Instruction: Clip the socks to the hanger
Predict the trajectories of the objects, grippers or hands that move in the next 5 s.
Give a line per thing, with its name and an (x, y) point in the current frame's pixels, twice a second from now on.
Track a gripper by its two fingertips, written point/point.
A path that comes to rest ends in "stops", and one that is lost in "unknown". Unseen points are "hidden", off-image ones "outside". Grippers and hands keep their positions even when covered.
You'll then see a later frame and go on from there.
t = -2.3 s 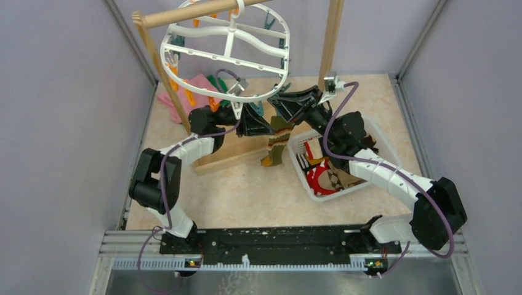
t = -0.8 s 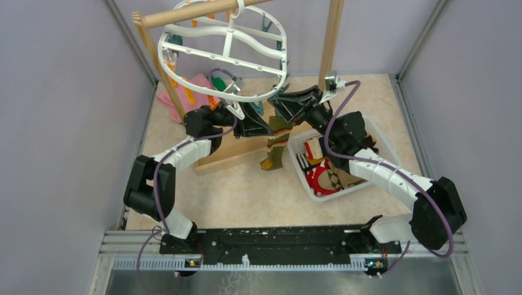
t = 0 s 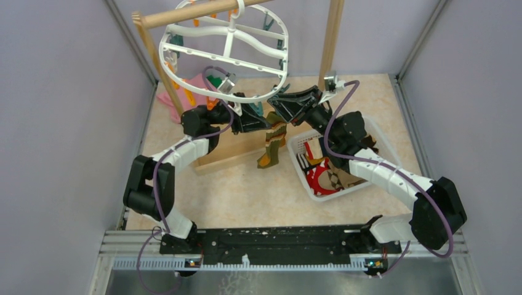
white round clip hanger: (224, 50) (226, 50) (226, 50) (226, 50) (226, 50) (227, 50) (227, 49) (226, 48) (226, 47) (229, 45) (253, 38)
olive and orange striped sock: (273, 141) (276, 143) (276, 142) (275, 143) (276, 143) (276, 141) (277, 146) (278, 150) (278, 159) (278, 171) (277, 165)
robot's left gripper: (271, 125)/(271, 125) (272, 127)/(272, 127) (271, 128)/(271, 128) (271, 129)/(271, 129) (272, 128)/(272, 128) (272, 126)/(272, 126) (275, 130)/(275, 130) (275, 135)/(275, 135) (275, 147)/(275, 147) (276, 161)/(276, 161) (276, 153)/(276, 153)

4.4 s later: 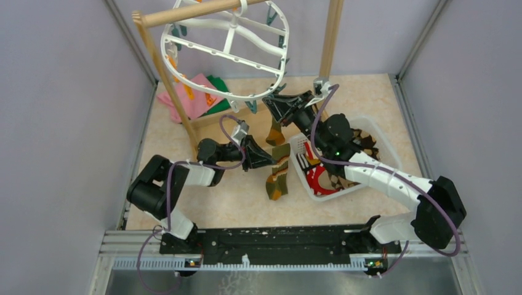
white round clip hanger: (225, 46) (253, 38) stops
olive and orange striped sock: (278, 172) (277, 166) (278, 160) (278, 157) (274, 158) (272, 152) (275, 150) (278, 148) (276, 145) stops
robot's left gripper: (277, 161)/(277, 161) (276, 155)/(276, 155) (276, 148)/(276, 148) (278, 145)/(278, 145) (269, 141)/(269, 141) (263, 138)/(263, 138) (276, 139)/(276, 139) (274, 132)/(274, 132) (272, 128)/(272, 128) stops

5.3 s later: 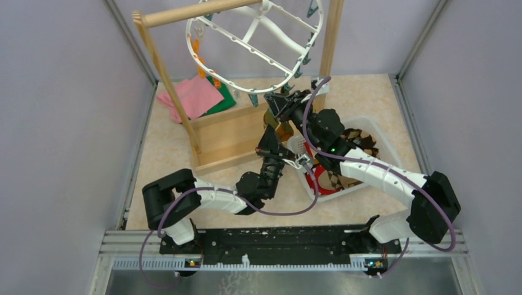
robot's left gripper: (272, 125)/(272, 125) (271, 121)/(271, 121) (272, 122)/(272, 122) (272, 122)/(272, 122) (274, 120)/(274, 120) (273, 120)/(273, 120) (272, 120)/(272, 120) (271, 118)/(271, 118) (273, 116)/(273, 116) (273, 116)/(273, 116) (275, 112)/(275, 112)

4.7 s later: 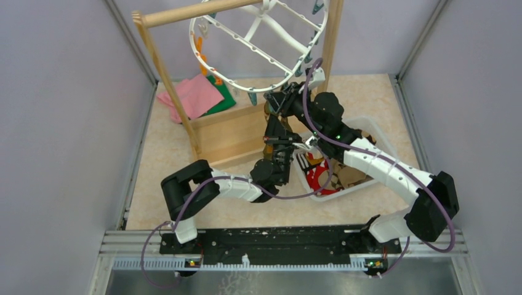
olive and orange striped sock: (270, 133) (272, 132) (272, 132) (271, 131) (275, 129) (285, 127) (288, 127) (289, 127) (288, 127) (286, 127) (284, 126)
olive and orange striped sock: (286, 113) (286, 113) (286, 113) (289, 112) (292, 111) stops
robot's left gripper: (274, 114)/(274, 114) (275, 112)/(275, 112) (274, 112)/(274, 112) (274, 112)/(275, 113) (266, 113)/(279, 122) (262, 135)/(285, 152) (266, 158)/(281, 176) (268, 172)/(279, 189) (264, 170)/(274, 187) (257, 168)/(270, 183) (257, 171)/(271, 184)
robot's right gripper: (266, 94)/(270, 94) (266, 94)/(270, 93) (266, 93)/(270, 93) (263, 98)/(272, 97) (262, 101)/(282, 97) (281, 115)/(302, 105) (314, 136)/(334, 121) (328, 166)/(345, 148) (326, 164)/(340, 149) (328, 165)/(340, 146) (333, 168)/(347, 151)

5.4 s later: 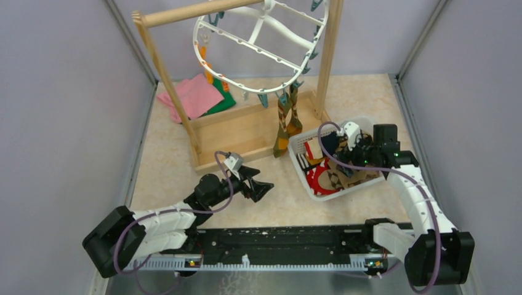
tan sock with dark brown cuff: (351, 172) (351, 172) (351, 170) (339, 156) (332, 151) (327, 140) (308, 152) (299, 162) (293, 168) (277, 170) (258, 170)
robot's left gripper: (260, 171)/(273, 184) (260, 169)/(273, 182) (264, 171)/(274, 186) (266, 172)/(275, 189) (267, 172)/(275, 190) (272, 172)/(279, 190) (280, 169)/(284, 185) (284, 168)/(286, 181) (287, 170)/(289, 179) (278, 170)/(278, 170) (259, 161)/(259, 161)
robot's right gripper: (336, 167)/(348, 153) (337, 166)/(342, 159) (339, 161)/(339, 160) (338, 139)/(338, 138) (337, 144)/(337, 143) (334, 133)/(335, 132) (319, 141)/(319, 140) (303, 155)/(303, 154) (300, 156)/(300, 156) (299, 164)/(298, 151) (297, 186)/(286, 163)

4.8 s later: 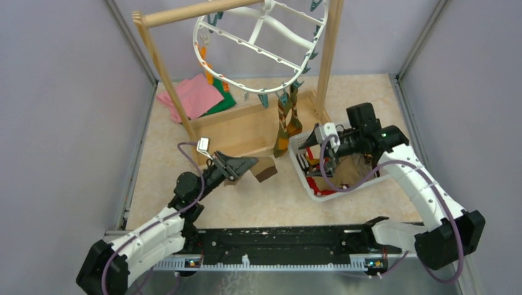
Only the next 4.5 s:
tan sock with dark brown cuff: (254, 169) (264, 173) (267, 170) (267, 170) (269, 173) (271, 180) (273, 187) (274, 189) stops
robot's left gripper: (257, 159)/(257, 159) (262, 163)/(262, 163) (265, 162)/(265, 162) (265, 160)/(265, 160) (265, 160)/(265, 160) (265, 164)/(264, 161) (255, 169)/(260, 182) (264, 175)/(271, 199) (275, 182)/(277, 195) (278, 189)/(278, 189)
robot's right gripper: (304, 175)/(298, 150) (288, 187)/(277, 167) (275, 180)/(268, 162) (276, 178)/(272, 159) (269, 177)/(267, 167) (271, 174)/(271, 174) (279, 187)/(279, 186) (281, 189)/(280, 188) stops

